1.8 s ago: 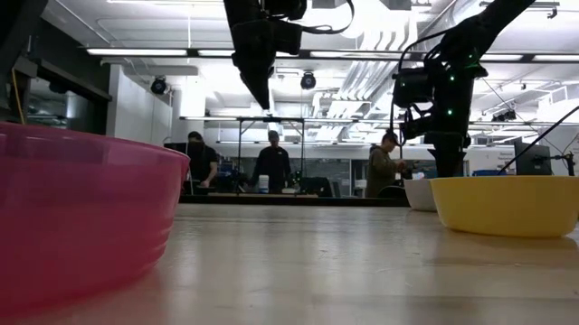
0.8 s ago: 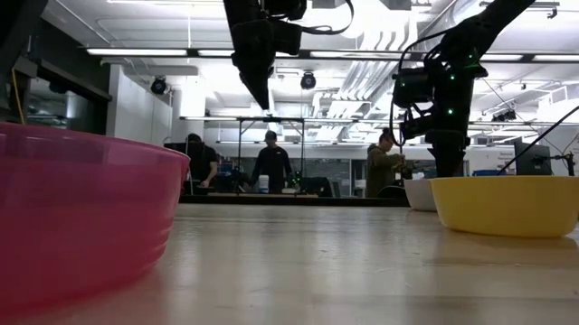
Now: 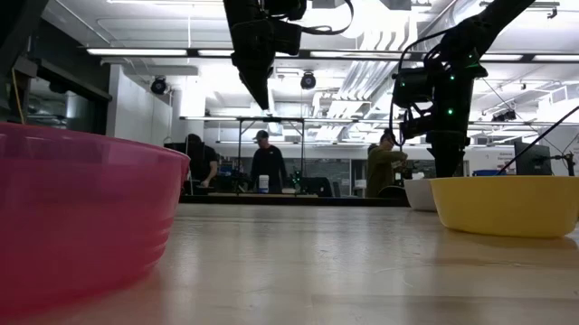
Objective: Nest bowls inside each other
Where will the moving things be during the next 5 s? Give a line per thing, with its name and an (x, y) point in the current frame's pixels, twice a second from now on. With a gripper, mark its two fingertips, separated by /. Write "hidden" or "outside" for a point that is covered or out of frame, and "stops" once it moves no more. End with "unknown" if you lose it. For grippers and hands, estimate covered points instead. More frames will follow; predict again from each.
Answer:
robot's left gripper: (265, 109)/(265, 108) (265, 109)/(265, 108) (265, 109)/(265, 108) (257, 110)/(257, 109) (253, 108)/(253, 106) (254, 98)/(253, 96) (250, 91)/(248, 88) stops
robot's right gripper: (442, 187)/(443, 186) (426, 165)/(428, 165) (428, 152)/(429, 153) (443, 144)/(440, 147) (464, 137)/(460, 140) (476, 129)/(470, 133) (486, 162)/(480, 164) (492, 181)/(486, 182) (493, 188)/(487, 190) stops

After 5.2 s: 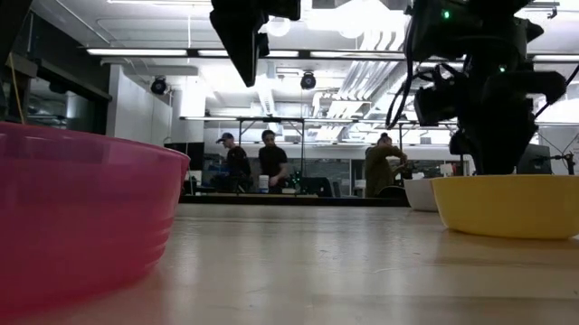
yellow bowl: (509, 207) (515, 207) (469, 181) (423, 155) (422, 148) (428, 151) (438, 156) (442, 165) (445, 174) (445, 184) (445, 188)
robot's right gripper: (492, 195)/(491, 195) (489, 199)/(489, 199) (469, 198)/(469, 198) (425, 153)/(425, 153) (429, 143)/(429, 143) (440, 148)/(440, 148) (451, 150)/(451, 150) (458, 163)/(458, 163) (459, 169)/(459, 169) (454, 182)/(455, 182) (452, 182)/(455, 182)

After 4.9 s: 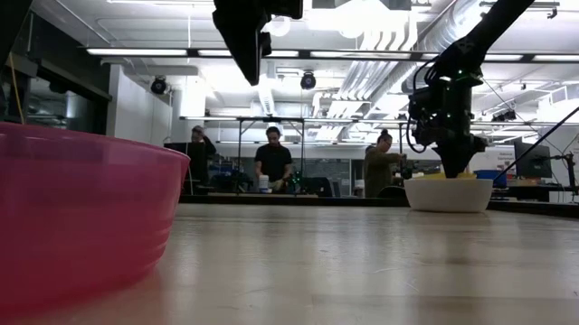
robot's left gripper: (253, 86)/(251, 83) (253, 86)/(251, 83) (253, 86)/(251, 83) (251, 87)/(250, 83) (236, 89)/(234, 85) (207, 110)/(203, 107) (239, 30)/(233, 22) (174, 86)/(164, 79) (156, 95)/(147, 86) (120, 106)/(104, 96) (111, 165)/(96, 160)
robot's right gripper: (452, 182)/(455, 182) (450, 181)/(454, 182) (442, 177)/(447, 178) (414, 144)/(417, 146) (401, 135)/(402, 138) (456, 131)/(456, 136) (488, 110)/(487, 117) (488, 102)/(485, 110) (484, 104)/(482, 112) (483, 111)/(481, 118) (483, 110)/(480, 117)

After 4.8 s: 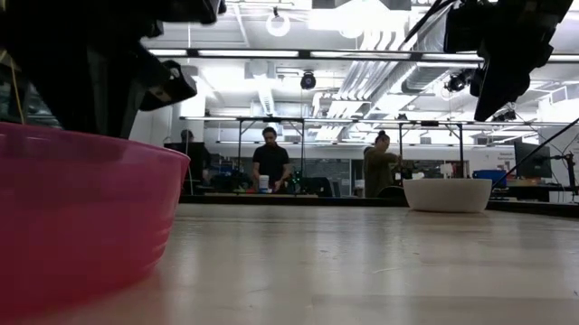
translucent pink bowl: (80, 215) (79, 215) (78, 215) (74, 215) (57, 214) (64, 205) (165, 162) (266, 120) (292, 119) (299, 127) (286, 124)
robot's left gripper: (108, 162)/(91, 158) (117, 165)/(103, 161) (107, 185)/(93, 182) (93, 201)/(77, 198) (75, 199)/(73, 198) (86, 198)/(86, 198) (196, 182)/(196, 182) (282, 130)/(282, 130) (295, 120)/(295, 120) (294, 137)/(294, 137) (287, 136)/(287, 136)
robot's right gripper: (483, 110)/(480, 117) (483, 110)/(481, 117) (483, 110)/(480, 117) (483, 109)/(480, 117) (482, 109)/(480, 117) (482, 109)/(479, 116) (476, 97)/(472, 107) (481, 87)/(475, 98) (477, 79)/(467, 90) (414, 75)/(403, 84) (380, 82)/(368, 86)

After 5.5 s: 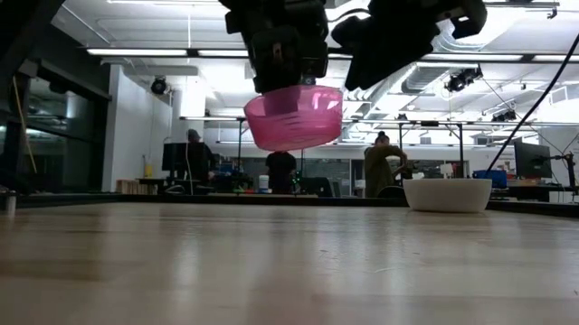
translucent pink bowl: (294, 117) (288, 117) (294, 109) (300, 101) (296, 99) (297, 96) (295, 95) (299, 105) (293, 103) (290, 94) (291, 97)
robot's left gripper: (296, 132)/(296, 132) (289, 131)/(289, 131) (301, 124)/(301, 124) (306, 118)/(306, 118) (304, 117)/(304, 117) (307, 114)/(307, 114) (300, 114)/(300, 114) (301, 122)/(301, 122) (295, 119)/(295, 119) (299, 115)/(299, 115) (303, 114)/(303, 114)
robot's right gripper: (363, 85)/(353, 86) (360, 83)/(354, 83) (363, 74)/(352, 75) (357, 65)/(346, 66) (354, 62)/(341, 64) (351, 54)/(338, 56) (351, 54)/(338, 56) (342, 54)/(331, 56) (346, 58)/(335, 60) (347, 48)/(335, 50) (344, 54)/(332, 55)

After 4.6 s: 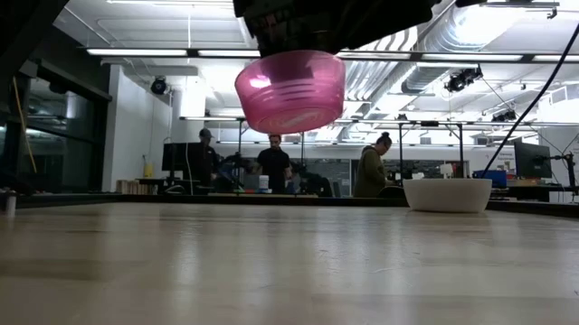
translucent pink bowl: (291, 92) (291, 98) (276, 88) (277, 73) (276, 66) (271, 73) (294, 103) (309, 124) (313, 132) (317, 139) (317, 145)
robot's left gripper: (303, 111)/(303, 111) (301, 116)/(301, 116) (294, 108)/(294, 108) (298, 93)/(298, 93) (298, 91)/(298, 91) (291, 99)/(291, 99) (302, 131)/(302, 131) (290, 124)/(290, 124) (277, 145)/(278, 145) (294, 146)/(294, 146) (288, 147)/(288, 147)
robot's right gripper: (347, 47)/(335, 49) (344, 56)/(331, 57) (352, 57)/(339, 58) (356, 58)/(342, 59) (353, 55)/(339, 56) (351, 46)/(338, 45) (350, 43)/(337, 43) (342, 63)/(334, 64) (321, 37)/(316, 38) (303, 43)/(300, 45) (297, 71)/(296, 73)

